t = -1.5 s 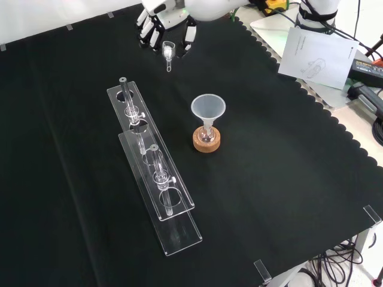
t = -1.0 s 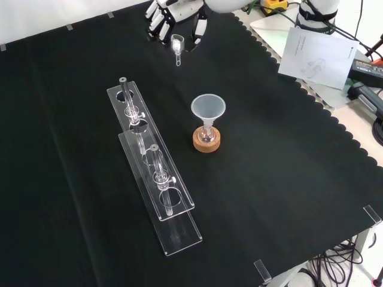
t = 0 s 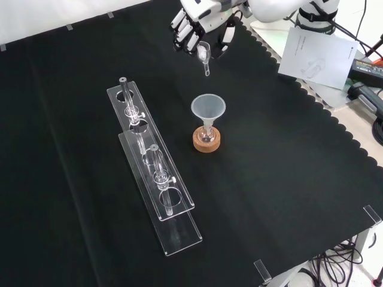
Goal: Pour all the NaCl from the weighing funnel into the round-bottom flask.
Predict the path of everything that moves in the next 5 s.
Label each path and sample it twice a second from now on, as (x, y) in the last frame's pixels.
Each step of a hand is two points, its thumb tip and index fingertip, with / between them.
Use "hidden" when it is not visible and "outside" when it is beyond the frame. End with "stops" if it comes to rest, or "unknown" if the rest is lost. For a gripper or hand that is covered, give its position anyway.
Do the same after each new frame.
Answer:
glass weighing funnel: (204, 56) (203, 61) (203, 66) (202, 71) (202, 73) (203, 75) (204, 76) stops
white five-fingered robot hand: (213, 57)/(193, 55) (212, 61)/(192, 60) (212, 66)/(191, 66) (211, 70)/(189, 70) (212, 71)/(189, 73) (213, 72)/(189, 74) (213, 72)/(189, 75) (213, 72)/(190, 76) stops

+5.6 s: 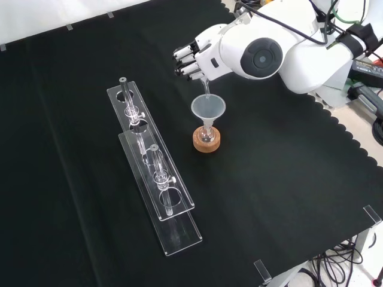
white five-fingered robot hand: (212, 71)/(190, 78) (212, 71)/(190, 78) (213, 72)/(191, 80) (214, 73)/(193, 82) (215, 74)/(193, 83) (214, 74)/(192, 84) (214, 75)/(192, 85) (215, 76)/(193, 86) (213, 75)/(192, 86) stops

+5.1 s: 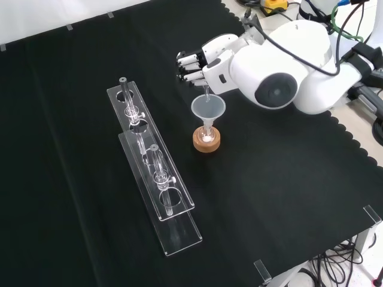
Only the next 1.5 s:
glass weighing funnel: (205, 81) (205, 80) (203, 73) (199, 61)
white five-fingered robot hand: (213, 74)/(191, 84) (214, 74)/(191, 81) (212, 69)/(189, 72) (209, 59)/(186, 58)

